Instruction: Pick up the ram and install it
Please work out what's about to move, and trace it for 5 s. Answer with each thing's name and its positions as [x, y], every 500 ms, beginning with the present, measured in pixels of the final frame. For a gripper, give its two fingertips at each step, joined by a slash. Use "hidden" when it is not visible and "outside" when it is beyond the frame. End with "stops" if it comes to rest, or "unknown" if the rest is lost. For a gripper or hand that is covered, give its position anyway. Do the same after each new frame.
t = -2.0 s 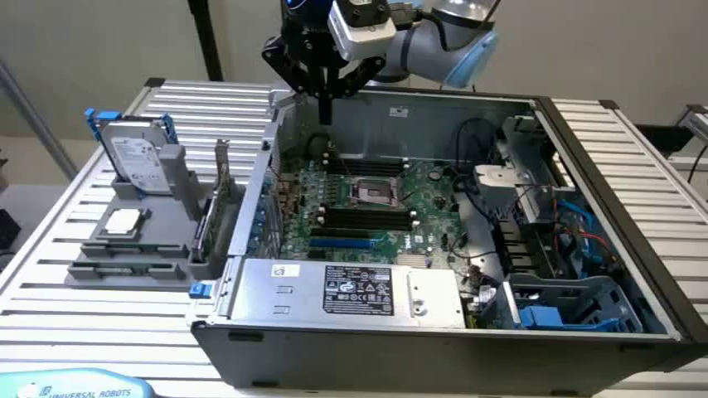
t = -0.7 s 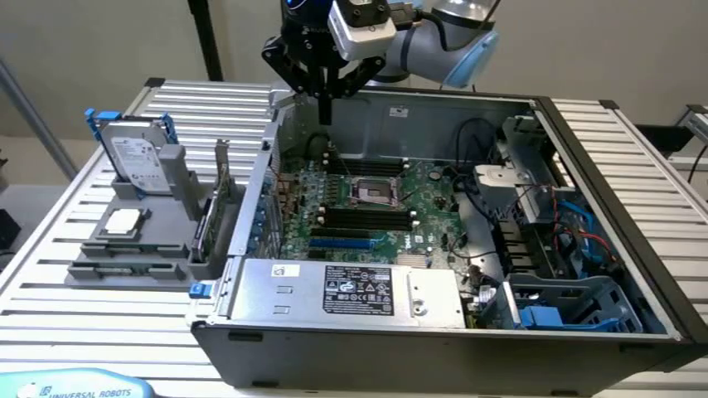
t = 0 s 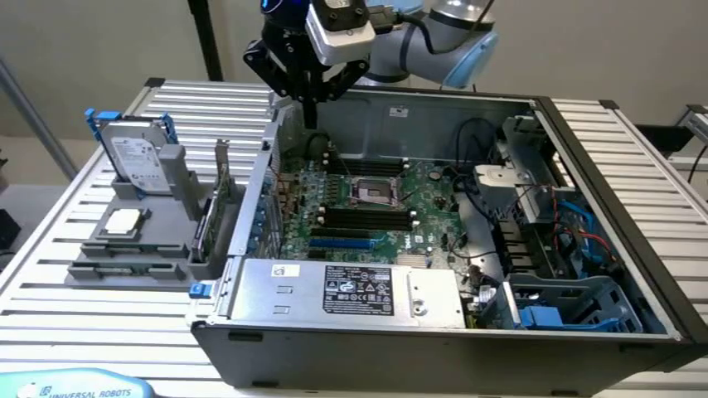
gripper: [314, 123]/[314, 123] [296, 126]/[295, 126] [276, 128]/[276, 128] [256, 130]/[256, 130] [236, 132]/[235, 132] [216, 134]/[215, 134] [195, 136]/[195, 136] [175, 139]/[174, 139] [154, 141]/[154, 141] [134, 144]/[133, 144] [113, 146]/[113, 146]

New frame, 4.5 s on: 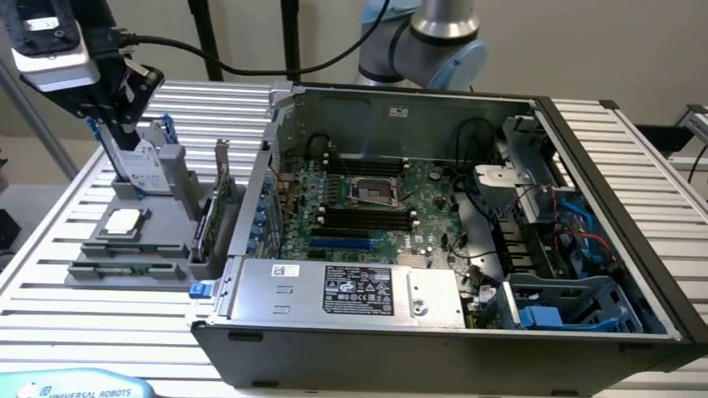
gripper: [134, 144]/[133, 144] [113, 146]/[113, 146] [93, 149]/[92, 149] [73, 152]/[73, 152] stops

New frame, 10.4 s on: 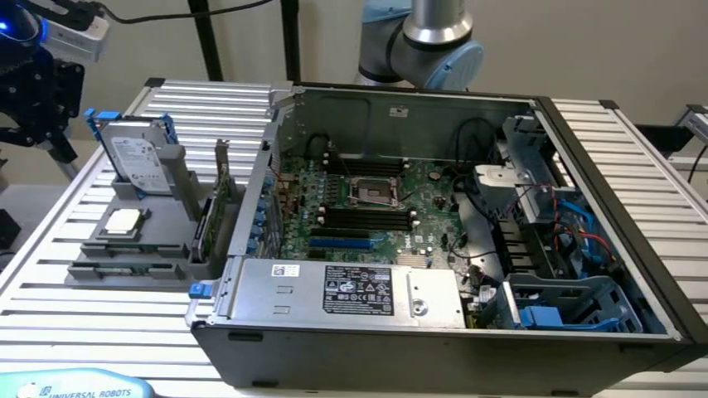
gripper: [66, 156]/[66, 157] [66, 157]/[65, 157] [65, 157]/[65, 158] [66, 158]/[65, 159] [72, 163]/[72, 163] [78, 172]/[78, 172] [82, 180]/[82, 181] [89, 184]/[83, 193] [95, 186]/[82, 206] [98, 193]/[82, 217] [99, 201]/[84, 226]

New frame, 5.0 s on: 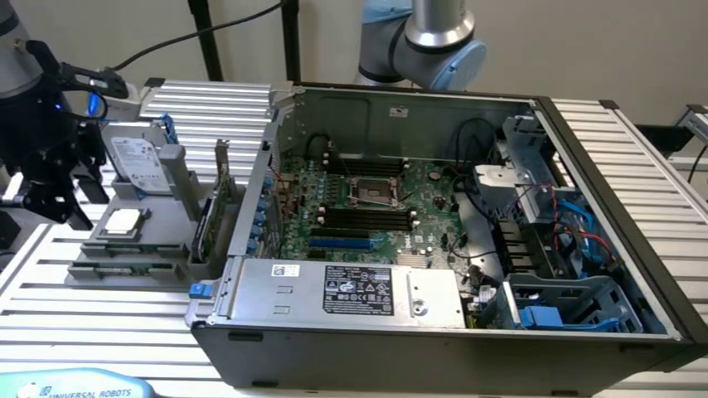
gripper: [99, 201]/[84, 226] [103, 208]/[88, 233] [108, 213]/[93, 238] [112, 217]/[98, 242] [115, 222]/[102, 247] [118, 227]/[105, 251] [121, 231]/[108, 255] [123, 235]/[111, 260] [126, 239]/[114, 263] [128, 243]/[116, 268] [130, 248]/[119, 272]

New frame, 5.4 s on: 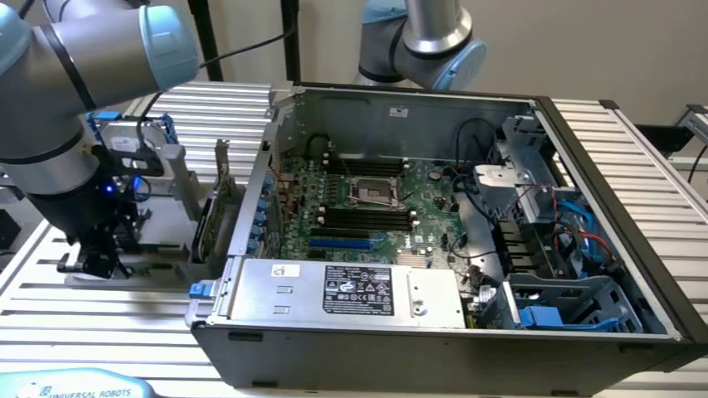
gripper: [131, 252]/[120, 276] [133, 255]/[122, 279] [133, 256]/[123, 278] [132, 259]/[124, 276] [131, 261]/[126, 274] [131, 264]/[128, 271] [131, 265]/[129, 270] stops

